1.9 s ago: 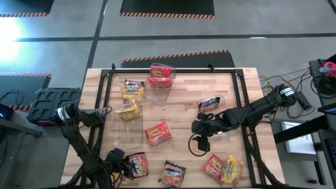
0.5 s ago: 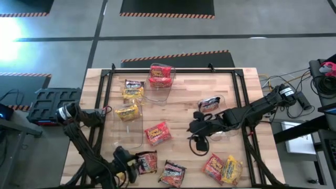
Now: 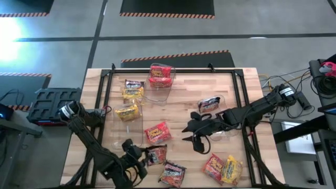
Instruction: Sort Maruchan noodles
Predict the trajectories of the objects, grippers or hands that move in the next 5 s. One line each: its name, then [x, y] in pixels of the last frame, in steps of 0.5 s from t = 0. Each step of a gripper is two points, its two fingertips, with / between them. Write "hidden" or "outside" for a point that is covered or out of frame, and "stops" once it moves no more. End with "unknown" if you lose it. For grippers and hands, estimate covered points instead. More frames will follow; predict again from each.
black noodle packet: [155, 155] [164, 151] [172, 147] [175, 144] [178, 142] [180, 143] [184, 136] [193, 118] [200, 109] [203, 109] [205, 109]
robot's left gripper: [149, 150]/[152, 155] [158, 141]/[161, 147] [168, 141]/[170, 147] [175, 136]/[177, 143] [176, 135]/[178, 141] [177, 136]/[179, 143] [176, 134]/[179, 144] [177, 124]/[181, 134] [183, 114]/[186, 123] [193, 107]/[194, 117] [198, 100]/[198, 109]
robot's right gripper: [182, 139]/[182, 133] [182, 140]/[182, 133] [183, 141]/[181, 132] [182, 144]/[180, 135] [182, 143]/[180, 136] [182, 143]/[181, 139] [187, 136]/[186, 132] [196, 122]/[196, 118] [204, 112]/[204, 108] [207, 112]/[207, 108] [208, 113]/[208, 109]

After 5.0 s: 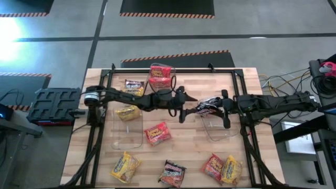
black noodle packet: [205, 109] [205, 108] [205, 108] [205, 107] [206, 106] [210, 107] [210, 106] [211, 105] [211, 106] stops
robot's left gripper: [198, 100]/[198, 109] [199, 103]/[199, 112] [199, 106]/[198, 111] [198, 107]/[198, 111] [198, 103]/[198, 106] [205, 105]/[205, 108] [207, 104]/[208, 107] [207, 105]/[207, 108] [205, 104]/[206, 107] [206, 102]/[207, 107] [208, 99]/[209, 105]
robot's right gripper: [208, 113]/[208, 109] [207, 111]/[207, 106] [207, 111]/[207, 106] [209, 115]/[209, 108] [217, 109]/[218, 102] [221, 106]/[223, 98] [220, 105]/[222, 98] [217, 106]/[220, 99] [215, 108]/[217, 101] [216, 108]/[218, 101] [218, 108]/[219, 100]

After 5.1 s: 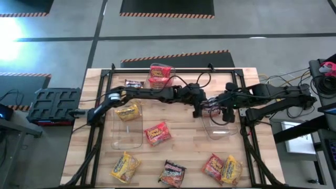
robot's left gripper: [207, 100]/[208, 105] [186, 102]/[187, 108] [174, 129]/[174, 135] [169, 149]/[170, 155] [173, 154]/[174, 161] [175, 153]/[176, 160] [177, 155]/[178, 162] [186, 164]/[185, 171] [191, 162]/[191, 170] [190, 158]/[191, 166] [189, 156]/[190, 163]
robot's right gripper: [218, 108]/[219, 100] [218, 108]/[218, 100] [217, 108]/[217, 100] [214, 109]/[213, 101] [202, 111]/[205, 104] [204, 131]/[206, 124] [217, 155]/[219, 148] [231, 171]/[232, 163] [237, 170]/[232, 161] [232, 166]/[226, 159] [235, 164]/[228, 159]

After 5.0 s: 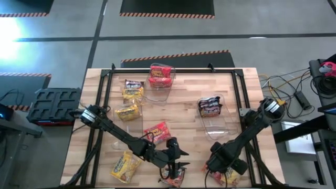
yellow noodle packet: [232, 170] [232, 170] [232, 171] [233, 172] [235, 173] [235, 173] [232, 174] [223, 171] [208, 160] [199, 147] [196, 140]
robot's left gripper: [189, 156]/[190, 163] [188, 155]/[189, 162] [187, 154]/[188, 161] [187, 154]/[188, 161] [187, 154]/[188, 161] [187, 154]/[188, 161] [187, 153]/[188, 160] [182, 149]/[183, 157] [174, 148]/[175, 156] [174, 150]/[175, 158] [178, 139]/[179, 146]
robot's right gripper: [235, 164]/[228, 159] [233, 165]/[226, 160] [235, 169]/[228, 164] [236, 170]/[229, 165] [238, 172]/[233, 168] [239, 172]/[236, 169] [239, 175]/[235, 172] [225, 172]/[222, 169] [209, 158]/[207, 154] [200, 145]/[198, 141] [197, 138]/[195, 135]

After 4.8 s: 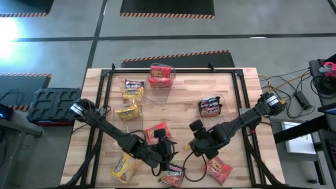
yellow noodle packet: [197, 143] [194, 136] [189, 131] [185, 130] [183, 129] [182, 128] [182, 127] [182, 126] [183, 125] [183, 124] [177, 117]
robot's left gripper: [177, 144]/[178, 152] [178, 131]/[180, 137] [178, 127]/[181, 133] [181, 125]/[183, 132] [181, 125]/[183, 131] [180, 124]/[182, 130] [178, 123]/[181, 129] [179, 124]/[180, 127] [179, 124]/[180, 128] [179, 122]/[181, 126] [173, 118]/[175, 122]
robot's right gripper: [198, 141]/[196, 137] [195, 131]/[193, 128] [193, 126]/[191, 122] [190, 126]/[188, 122] [186, 126]/[184, 122] [185, 124]/[184, 120] [185, 124]/[183, 121] [185, 125]/[184, 121] [186, 127]/[183, 120] [193, 129]/[191, 120] [199, 125]/[198, 116]

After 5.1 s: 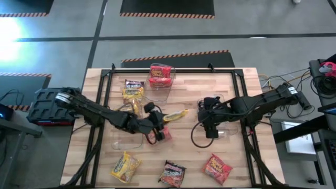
yellow noodle packet: [175, 115] [151, 108] [143, 108] [135, 109] [127, 110] [127, 112] [127, 115] [128, 116] [128, 119] [129, 133] [129, 133]
robot's left gripper: [170, 116]/[171, 119] [146, 108]/[147, 111] [133, 109]/[134, 112] [129, 112]/[130, 115] [123, 108]/[123, 110] [121, 111]/[122, 113] [124, 112]/[126, 115] [123, 113]/[125, 117] [118, 104]/[123, 108] [121, 99]/[125, 103] [126, 101]/[130, 104]

